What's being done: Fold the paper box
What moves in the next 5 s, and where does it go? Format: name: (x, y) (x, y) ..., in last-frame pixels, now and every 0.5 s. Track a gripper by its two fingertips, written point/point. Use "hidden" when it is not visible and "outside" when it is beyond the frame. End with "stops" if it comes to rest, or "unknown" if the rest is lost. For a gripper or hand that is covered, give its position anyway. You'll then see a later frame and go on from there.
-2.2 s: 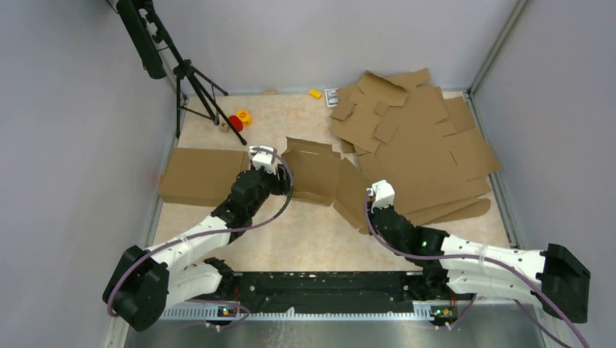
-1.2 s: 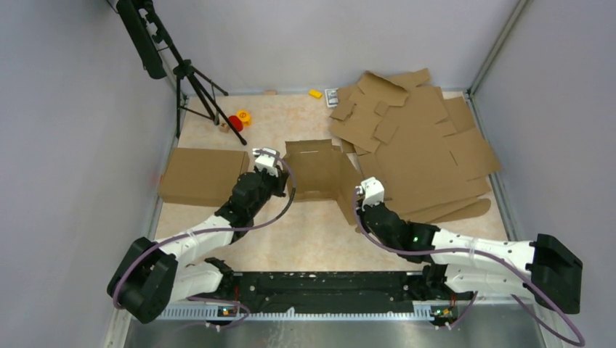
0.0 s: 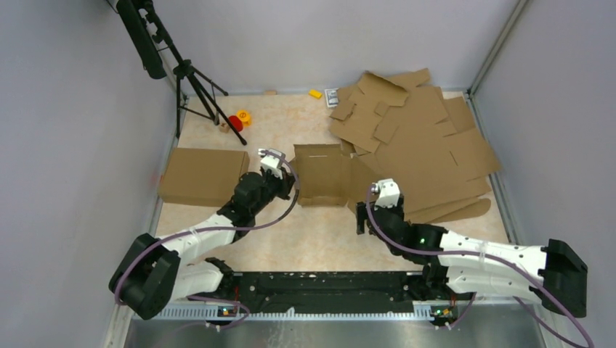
brown cardboard box blank: (337, 180) (336, 180) (331, 180) (329, 178) (331, 176) (327, 176) (327, 177) (326, 177) (322, 178) (321, 176) (316, 180)
robot's left gripper: (297, 175)/(297, 175) (298, 176)/(298, 176) (293, 172)/(293, 172) (293, 170)/(293, 170) (301, 178)/(306, 180) (300, 188)/(307, 191) (306, 202)/(309, 203) (310, 203)/(312, 204) (320, 211)/(322, 212) stops
robot's right gripper: (358, 213)/(383, 208) (366, 203)/(375, 201) (354, 209)/(354, 208) (349, 205)/(349, 205) (354, 203)/(354, 203) (356, 204)/(356, 204) (358, 204)/(358, 204) (357, 200)/(357, 200) (357, 199)/(357, 199) (353, 198)/(353, 198) (344, 205)/(345, 205)

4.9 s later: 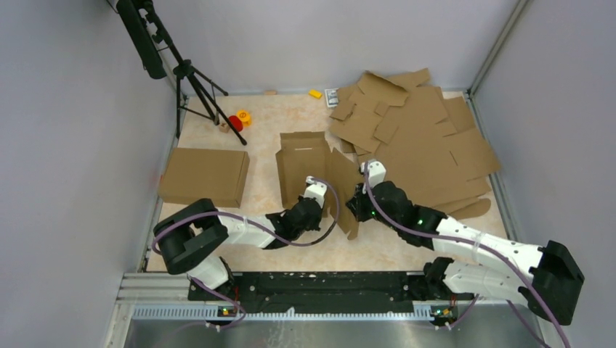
robot's left gripper: (319, 212)/(321, 213) (320, 212)/(322, 213) (320, 212)/(323, 213) (309, 209)/(318, 213) (263, 182)/(280, 183) (263, 183)/(273, 183) (275, 184)/(275, 184) (279, 183)/(279, 183) (284, 185)/(284, 185) (287, 185)/(287, 185) (290, 180)/(290, 180)

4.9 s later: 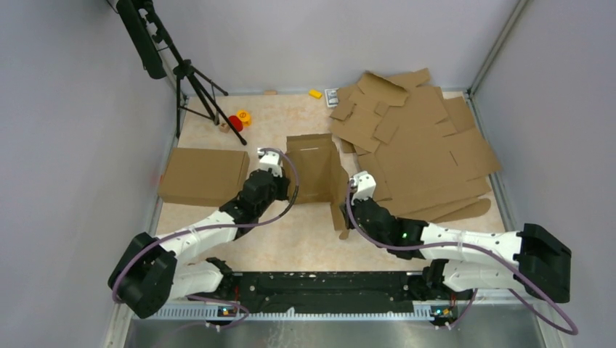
brown cardboard box blank: (318, 176) (321, 175) (325, 175) (328, 177) (338, 180) (331, 181) (328, 179) (325, 179) (325, 178) (333, 180) (343, 183)
robot's right gripper: (340, 205)/(340, 205) (340, 205)/(340, 205) (343, 205)/(343, 205) (341, 207)/(342, 207) (349, 212)/(370, 205) (336, 218)/(355, 204) (337, 198)/(355, 186) (328, 192)/(343, 179) (332, 176)/(343, 169) (351, 164)/(363, 164) (347, 145)/(364, 149)

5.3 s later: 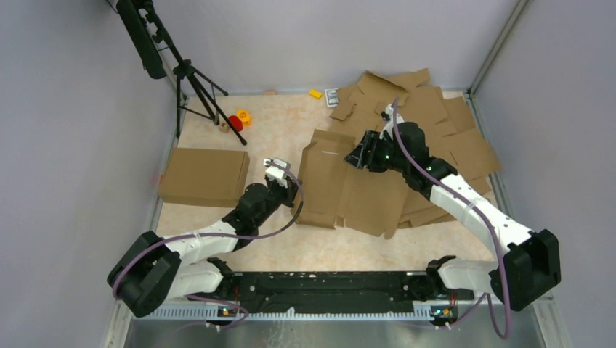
brown cardboard box blank: (350, 186) (348, 195) (346, 205) (345, 210) (345, 209) (350, 199) (348, 190) (347, 184) (348, 182) (348, 183) (352, 188)
robot's left gripper: (301, 181)/(301, 181) (303, 182)/(303, 182) (305, 183)/(305, 183) (305, 184)/(305, 184) (305, 184)/(305, 184) (304, 182)/(304, 182) (296, 173)/(304, 177) (296, 167)/(301, 169) (299, 166)/(299, 166) stops
robot's right gripper: (346, 158)/(358, 159) (357, 156)/(374, 153) (351, 175)/(368, 171) (352, 182)/(364, 180) (355, 184)/(355, 184) (356, 168)/(356, 168) (344, 157)/(344, 157) (344, 154)/(344, 154) (344, 155)/(344, 155) (337, 174)/(347, 156) (350, 150)/(367, 138)

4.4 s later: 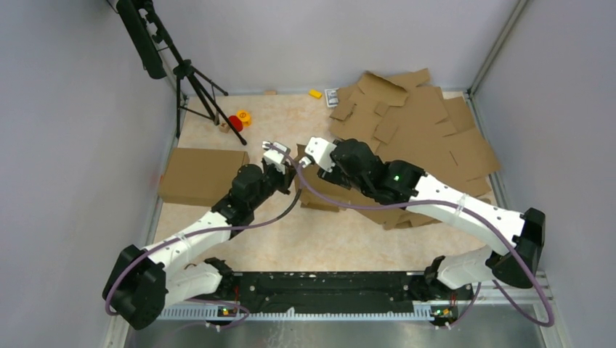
brown cardboard box blank: (347, 183) (352, 187) (354, 189) (355, 191) (355, 193) (356, 195) (354, 196) (348, 192) (344, 190) stops
robot's left gripper: (298, 168)/(298, 168) (300, 170)/(300, 170) (301, 172)/(301, 172) (302, 173)/(302, 173) (304, 174)/(304, 174) (307, 177)/(307, 177) (310, 179)/(310, 179) (312, 177)/(312, 177) stops
robot's right gripper: (338, 170)/(345, 156) (348, 154)/(366, 140) (349, 161)/(359, 155) (352, 175)/(361, 170) (352, 176)/(358, 174) (356, 182)/(363, 180) (359, 178)/(362, 178) (360, 176)/(362, 177) (360, 172)/(362, 173) stops

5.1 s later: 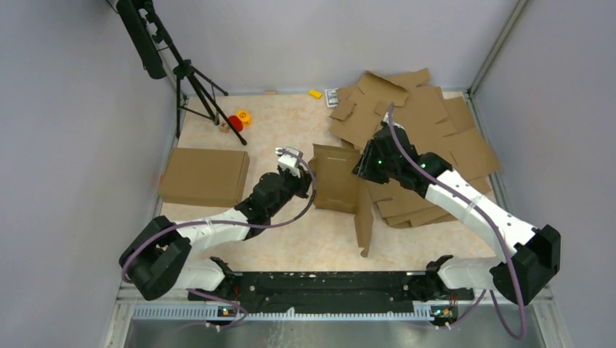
brown cardboard box blank: (344, 186) (361, 197) (362, 198) (361, 196) (363, 197) (360, 193) (355, 200) (348, 204) (347, 205) (339, 202) (333, 201)
robot's left gripper: (315, 174)/(315, 174) (318, 177)/(318, 177) (319, 178)/(319, 178) (315, 178)/(315, 178) (315, 178)/(315, 178) (311, 175)/(311, 175) (310, 181)/(310, 181) stops
robot's right gripper: (353, 171)/(360, 173) (352, 164)/(370, 171) (351, 160)/(365, 171) (367, 162)/(378, 180) (365, 159)/(370, 181) (378, 160)/(386, 178) (385, 191)/(390, 196) (365, 207)/(365, 207) (359, 193)/(367, 196) (365, 218)/(378, 214) (355, 215)/(369, 210)

